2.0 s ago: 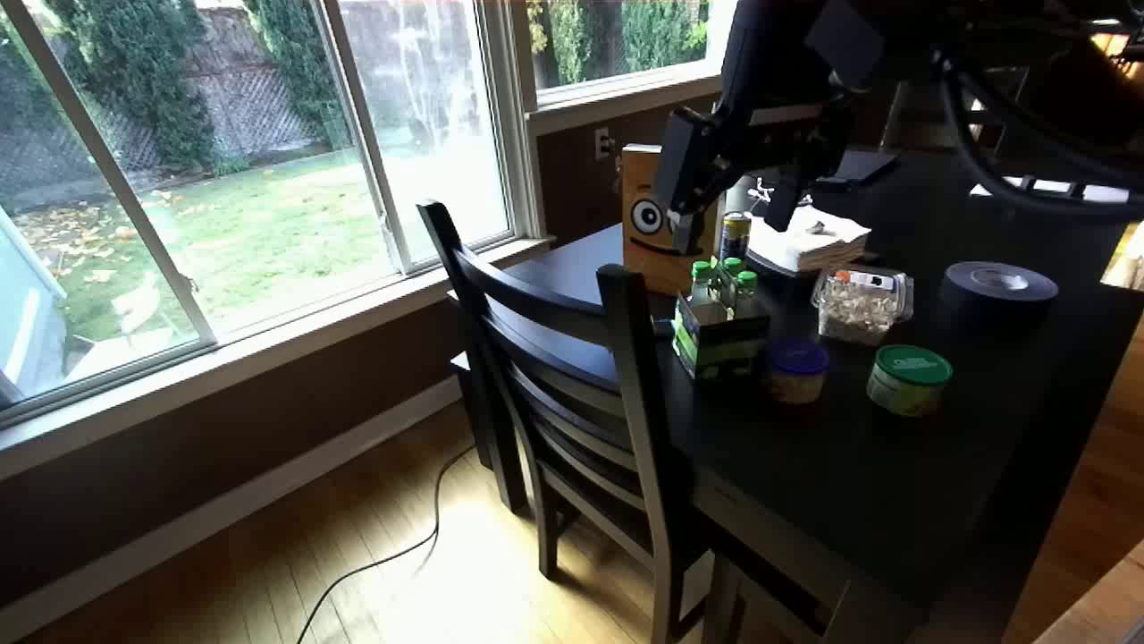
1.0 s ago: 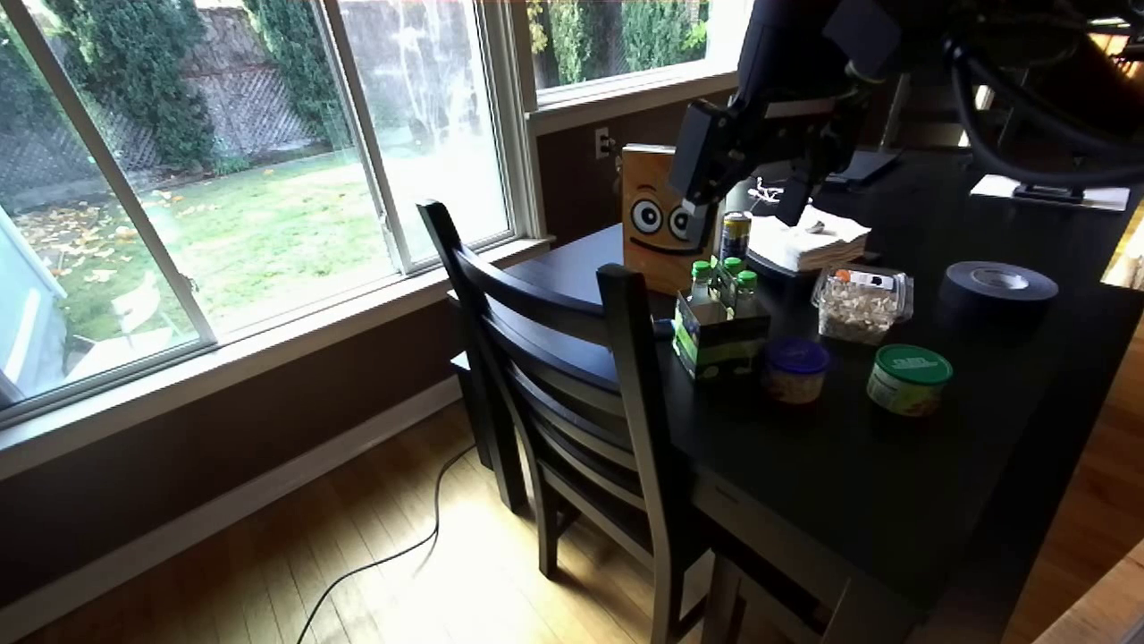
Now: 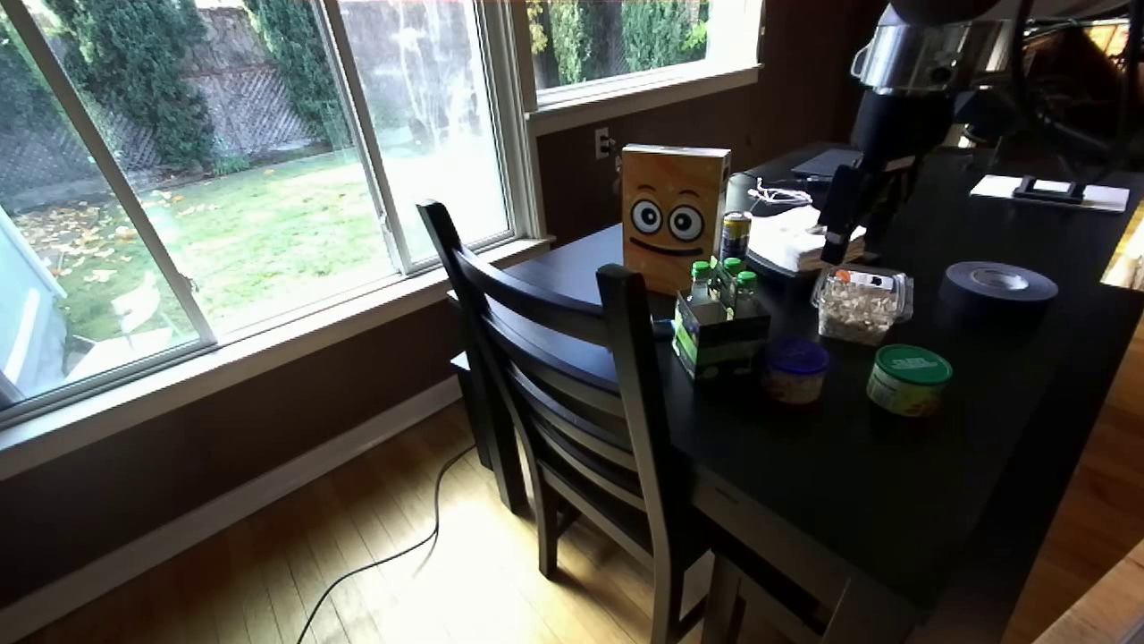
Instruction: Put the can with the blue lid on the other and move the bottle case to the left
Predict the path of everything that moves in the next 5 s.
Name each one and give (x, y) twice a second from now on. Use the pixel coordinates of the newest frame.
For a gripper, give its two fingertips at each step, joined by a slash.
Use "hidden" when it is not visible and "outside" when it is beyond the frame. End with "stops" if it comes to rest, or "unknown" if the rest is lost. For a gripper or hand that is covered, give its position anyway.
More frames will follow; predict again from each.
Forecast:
case of green-capped bottles: (720, 324) (720, 324) (720, 324) (720, 324) (720, 324) (720, 324) (720, 324) (720, 324) (717, 320) (707, 312) (694, 303)
gripper: (872, 242)/(833, 262) (833, 263)/(794, 280) (821, 282)/(779, 295) (815, 309)/(775, 331) (804, 316)/(767, 342) (781, 328)/(744, 352) (775, 335)/(738, 358) (775, 335)/(739, 357) (764, 335)/(738, 352) (750, 330)/(733, 341) (738, 310)/(717, 323)

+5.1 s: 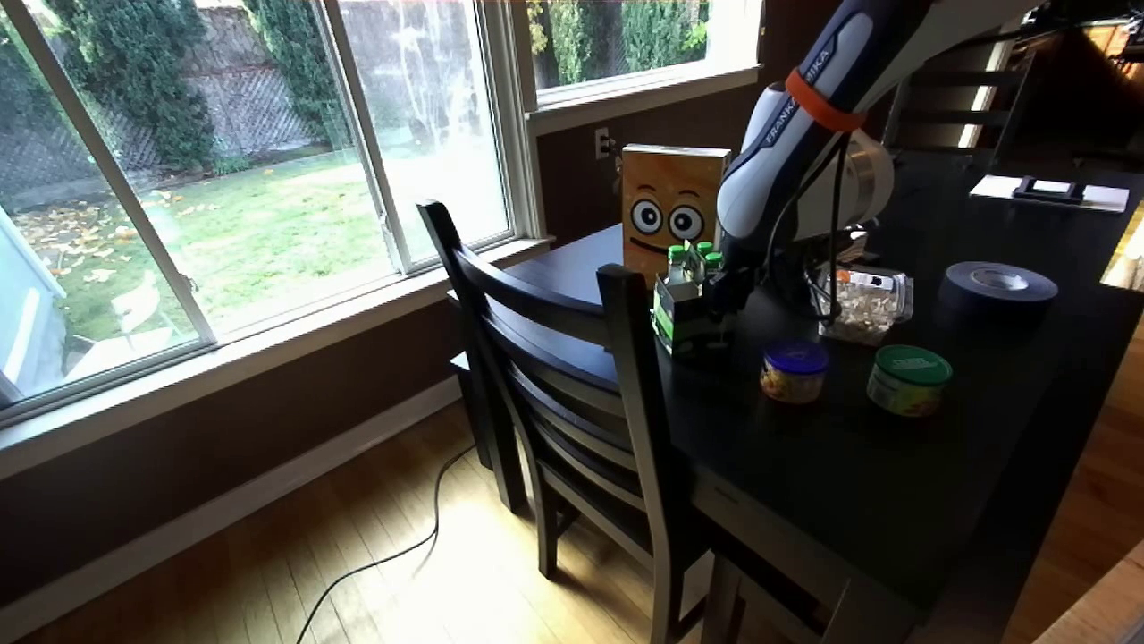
gripper: (736, 308)/(715, 321) (719, 302)/(707, 309) (722, 301)/(701, 313) (743, 315)/(706, 330) (784, 327)/(745, 342) (784, 333)/(745, 350) (787, 338)/(749, 357) (789, 344)/(752, 363) (799, 350)/(763, 371) (806, 361)/(771, 382) (816, 370)/(781, 392)

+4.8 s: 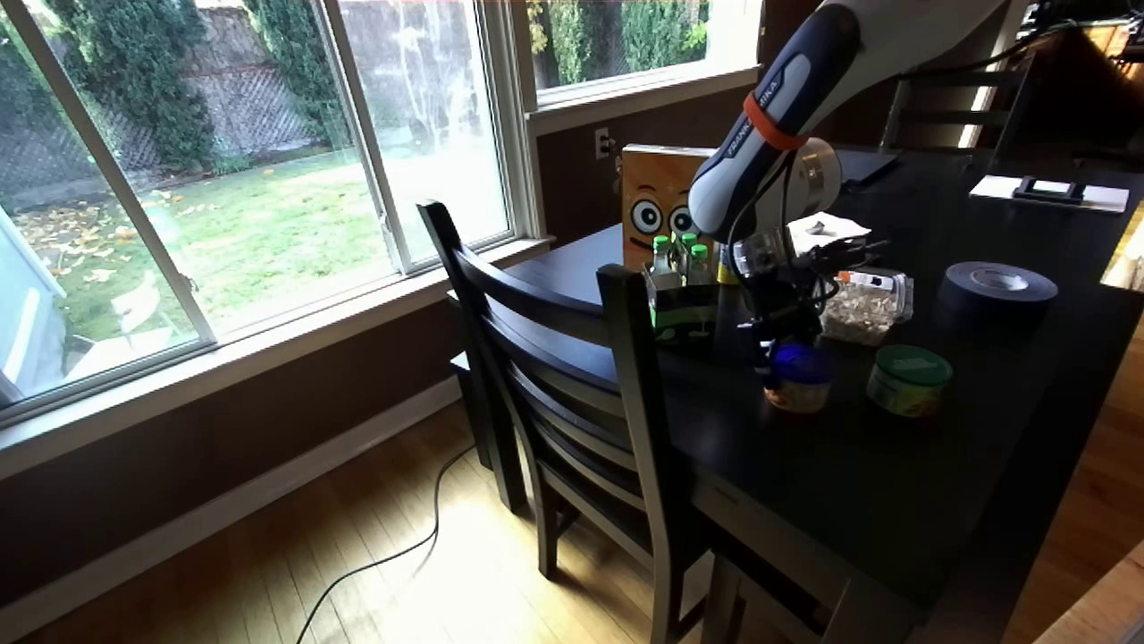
can with blue lid: (799, 379) (804, 385) (804, 386) (825, 368) (878, 353) (930, 349) (957, 350) (957, 347) (947, 343) (935, 340) (928, 339)
gripper: (812, 367)/(777, 388) (818, 377)/(785, 397) (817, 380)/(784, 398) (833, 365)/(797, 380) (896, 334)/(851, 352) (955, 342)/(901, 360) (980, 339)/(923, 355) (978, 338)/(921, 354) (970, 337)/(915, 349) (950, 333)/(895, 340) (949, 334)/(895, 341)

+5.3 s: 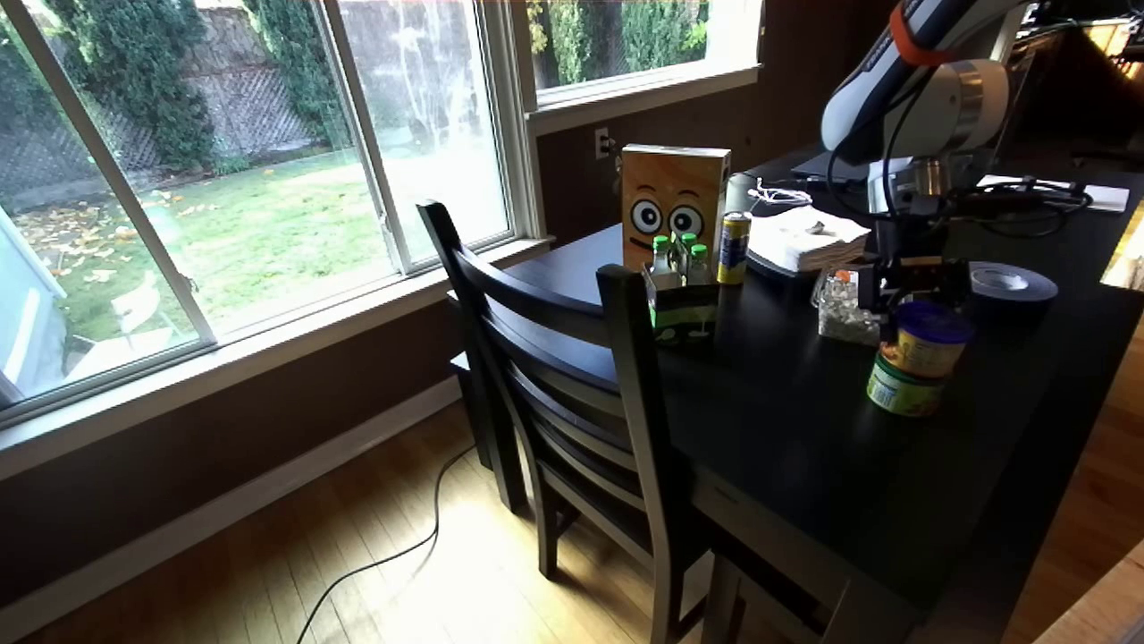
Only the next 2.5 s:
gripper: (949, 336)/(895, 342) (950, 338)/(895, 345) (951, 336)/(893, 343) (966, 306)/(901, 320) (946, 258)/(887, 284) (886, 218)/(831, 247)

